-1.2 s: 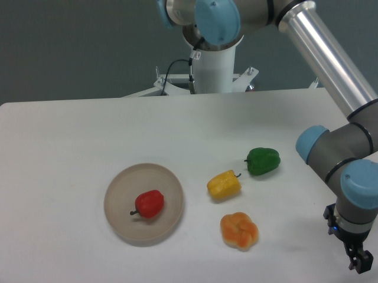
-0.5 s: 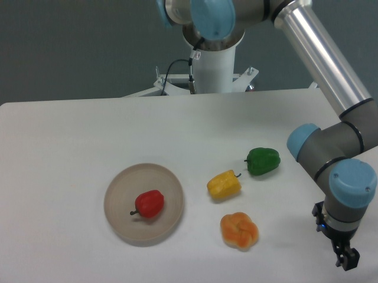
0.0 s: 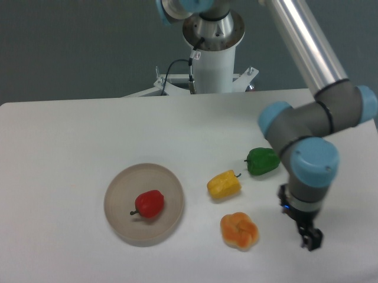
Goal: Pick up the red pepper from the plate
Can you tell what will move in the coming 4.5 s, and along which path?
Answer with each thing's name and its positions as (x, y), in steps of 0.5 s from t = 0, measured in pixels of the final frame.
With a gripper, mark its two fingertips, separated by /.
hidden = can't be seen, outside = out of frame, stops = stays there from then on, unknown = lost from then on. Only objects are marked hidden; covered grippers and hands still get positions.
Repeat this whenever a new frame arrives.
red pepper: (149, 204) (149, 204) (149, 204) (149, 204) (149, 204) (149, 204) (147, 203) (146, 202) (148, 201) (179, 197)
black two-finger gripper: (313, 246)/(292, 221) (245, 214)/(222, 192) (194, 201)/(170, 180) (174, 205)/(149, 185) (169, 208)/(144, 188) (166, 211)/(142, 191) (163, 211)/(140, 193) (160, 211)/(139, 194) (162, 210)/(142, 193) (194, 207)/(173, 188)

